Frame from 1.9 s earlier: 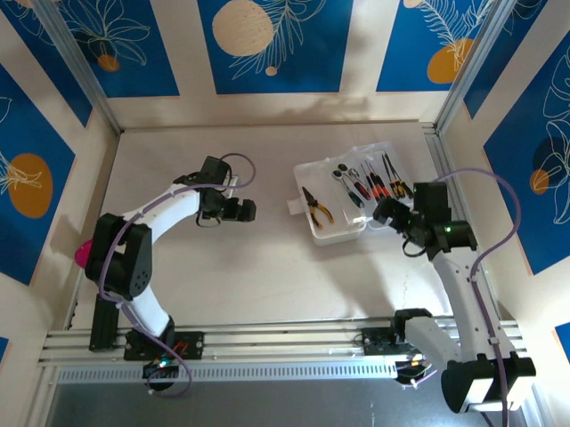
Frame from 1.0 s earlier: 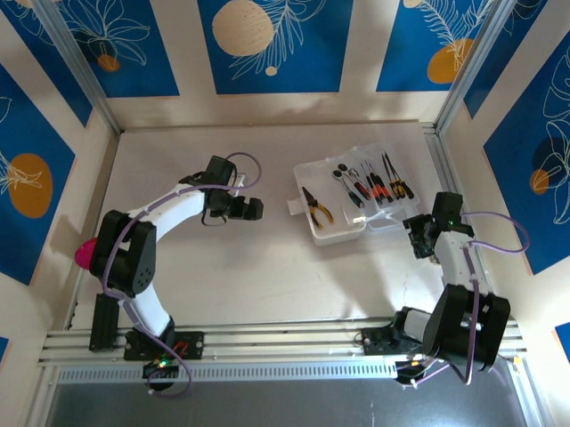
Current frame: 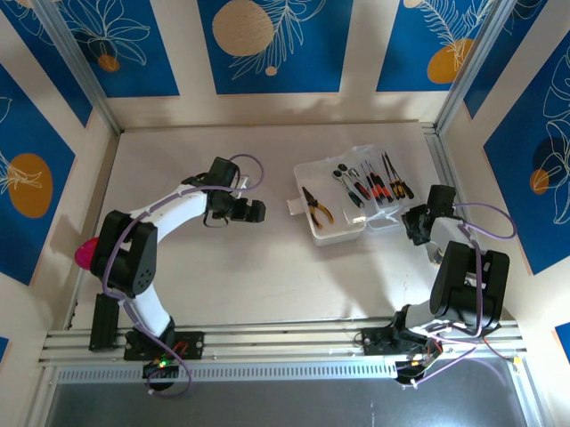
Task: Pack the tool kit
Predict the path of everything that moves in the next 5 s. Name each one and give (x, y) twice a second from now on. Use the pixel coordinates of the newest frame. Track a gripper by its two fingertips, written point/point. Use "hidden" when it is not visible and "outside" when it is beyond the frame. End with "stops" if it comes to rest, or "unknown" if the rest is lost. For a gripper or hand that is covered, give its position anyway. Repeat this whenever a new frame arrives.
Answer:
clear plastic toolbox: (354, 195) (346, 198) (337, 201) (332, 198) (329, 199) (325, 204) (321, 206) stops
robot's left gripper: (234, 215)/(261, 217) (247, 214)/(273, 217) (260, 209)/(286, 212) (262, 209)/(288, 212) (263, 209)/(288, 212) (264, 209)/(290, 212) (242, 212)/(269, 215) (244, 233)/(269, 243) (256, 227)/(279, 240) (265, 225)/(287, 242) (264, 224)/(287, 241)
robot's right gripper: (407, 222)/(409, 229) (404, 224)/(404, 224) (399, 218)/(400, 218) (393, 207)/(393, 207) (363, 214)/(363, 214) (327, 227)/(329, 227) (323, 198)/(355, 203) (330, 186)/(358, 193) (327, 182)/(352, 189) stops

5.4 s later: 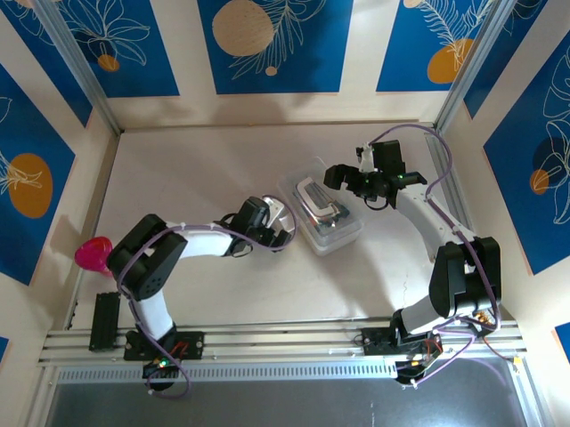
robot's left gripper: (260, 219)/(284, 234) (260, 210)/(285, 225) (261, 205)/(286, 220) (263, 203)/(288, 218) (265, 204)/(290, 218) (266, 209)/(290, 222) (265, 210)/(289, 222) (264, 209)/(288, 221) (211, 170)/(241, 174) (161, 204)/(193, 202) (161, 210)/(192, 208)
robot's right gripper: (328, 180)/(354, 187) (328, 181)/(353, 189) (327, 184)/(351, 192) (326, 184)/(351, 191) (325, 184)/(349, 191) (322, 185)/(345, 193) (318, 183)/(341, 192) (315, 181)/(338, 190) (357, 160)/(383, 169) (374, 199)/(402, 207) (360, 200)/(388, 200)

